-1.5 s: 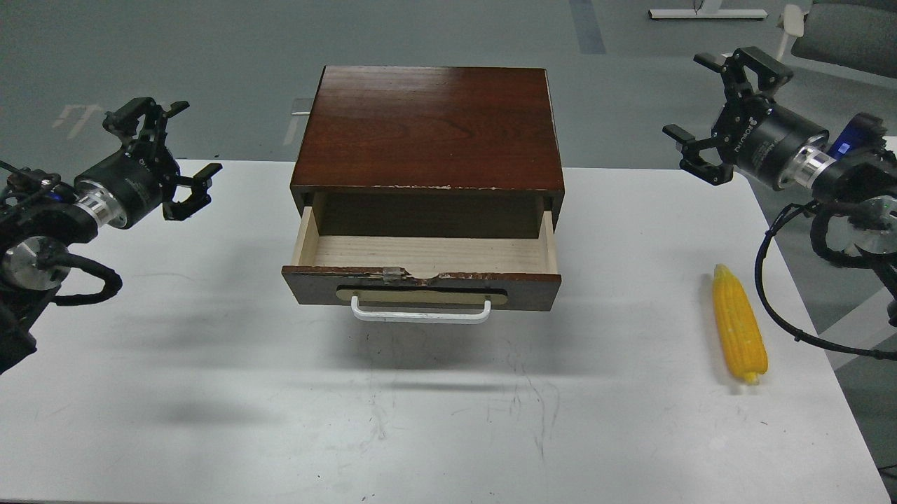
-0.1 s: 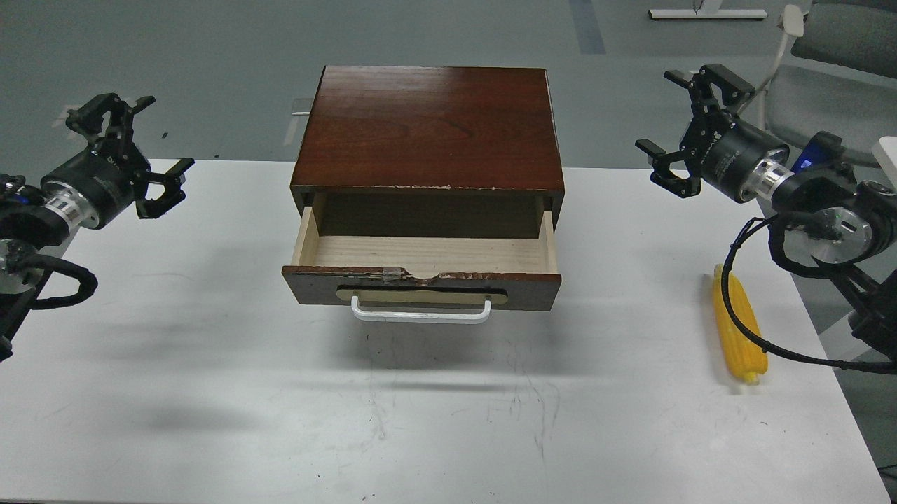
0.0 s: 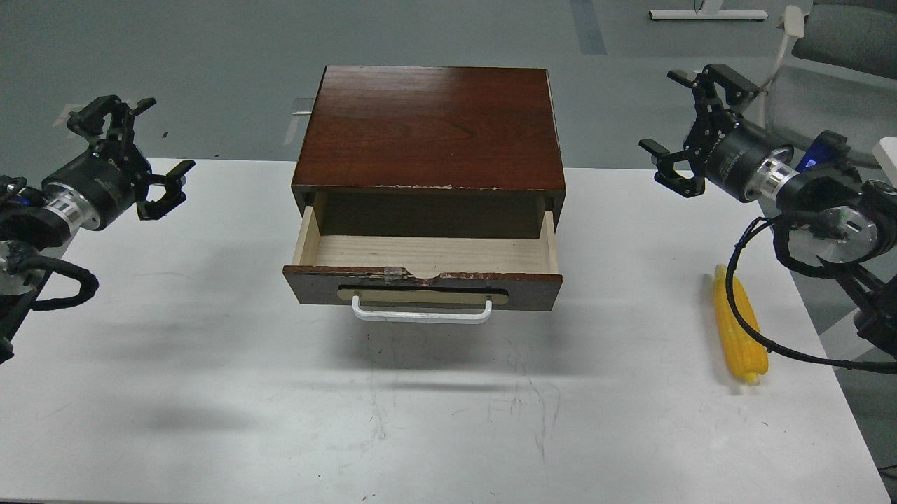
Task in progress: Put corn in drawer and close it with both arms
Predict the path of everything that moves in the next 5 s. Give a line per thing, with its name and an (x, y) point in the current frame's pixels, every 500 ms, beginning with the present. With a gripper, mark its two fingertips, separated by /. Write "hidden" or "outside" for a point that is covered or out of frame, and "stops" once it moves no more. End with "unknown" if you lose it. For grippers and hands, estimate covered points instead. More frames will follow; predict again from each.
yellow corn cob: (739, 323) (739, 323) (739, 323) (739, 323) (739, 323) (739, 323) (736, 322) (732, 323) (687, 199) (465, 98) (418, 191)
robot's left gripper: (151, 101)/(189, 157) (180, 106)/(215, 161) (171, 99)/(210, 154) (170, 96)/(209, 151) (170, 100)/(208, 156) (155, 98)/(194, 153) (151, 106)/(191, 161) (131, 99)/(175, 153) (130, 99)/(173, 153) (126, 97)/(170, 152) (92, 95)/(138, 150)
robot's right gripper: (675, 78)/(648, 140) (710, 62)/(669, 124) (737, 60)/(689, 121) (765, 61)/(718, 126) (757, 135)/(781, 170) (759, 275)/(811, 271) (729, 311)/(768, 311) (719, 328)/(726, 327) (702, 170)/(702, 170) (477, 116)/(477, 115) (438, 219)/(440, 184)

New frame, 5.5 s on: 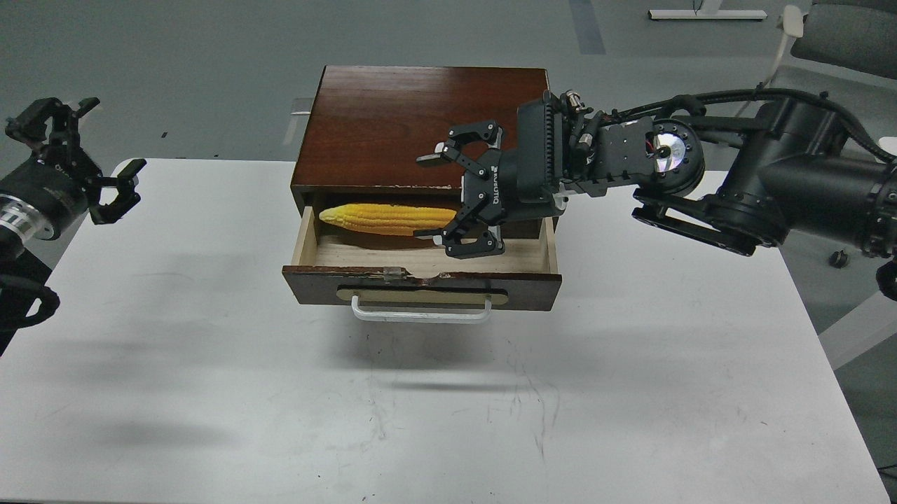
yellow corn cob: (394, 220) (395, 221) (399, 250) (401, 260) stops
robot's left gripper: (91, 100)/(137, 155) (93, 103)/(139, 158) (95, 104)/(141, 159) (99, 96)/(144, 152) (192, 31)/(190, 75) (378, 174)/(378, 174) (356, 256)/(356, 256) (373, 379)/(373, 379) (375, 370)/(375, 370) (370, 338)/(370, 338) (381, 331)/(381, 331)
robot's right gripper: (426, 239)/(428, 170) (377, 146)/(399, 75) outside/(628, 14) (772, 31)/(731, 103) (778, 97)/(736, 158) (789, 123)/(748, 181) (799, 145)/(762, 201) (798, 163)/(766, 217) (785, 168)/(756, 222) (780, 171)/(752, 225) (775, 171)/(747, 225)

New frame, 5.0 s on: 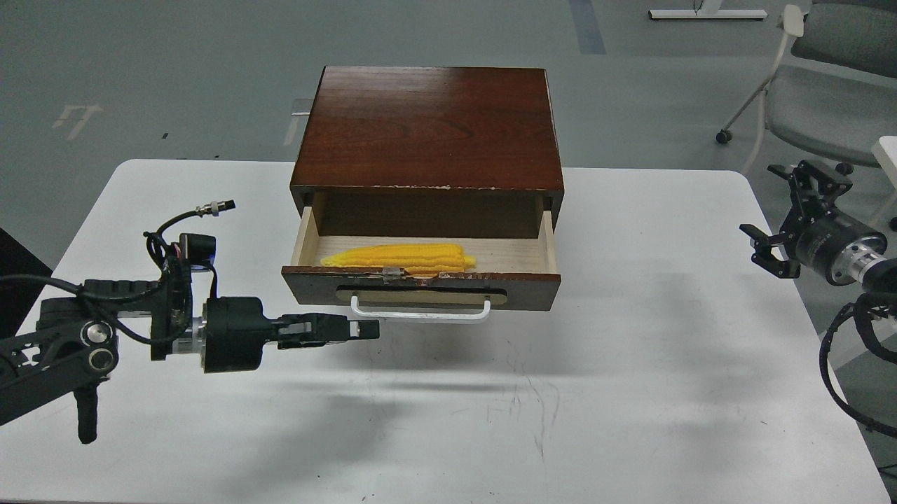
yellow corn cob: (401, 260) (401, 259) (406, 249) (405, 232) (406, 225) (408, 215) hidden hidden hidden hidden hidden
wooden drawer with white handle: (423, 256) (424, 255) (427, 247) (425, 232) (426, 224) (427, 214) (427, 202) stops
robot's left gripper: (382, 331)/(382, 331) (387, 326)/(387, 326) (392, 315)/(392, 315) (402, 295)/(402, 295) (405, 286)/(405, 286) (409, 270)/(409, 270) (411, 257)/(411, 257) (407, 245)/(407, 245) (416, 253)/(404, 258) (246, 54)/(245, 99) (121, 108)/(152, 163)
robot's right gripper: (775, 171)/(747, 225) (774, 172)/(747, 225) (775, 172)/(748, 226) (776, 174)/(749, 227) (777, 177)/(751, 230) (777, 179)/(751, 232) (777, 183)/(752, 236) (777, 183)/(752, 236) (773, 184)/(750, 238) (761, 118)/(730, 172) (680, 76)/(644, 131)

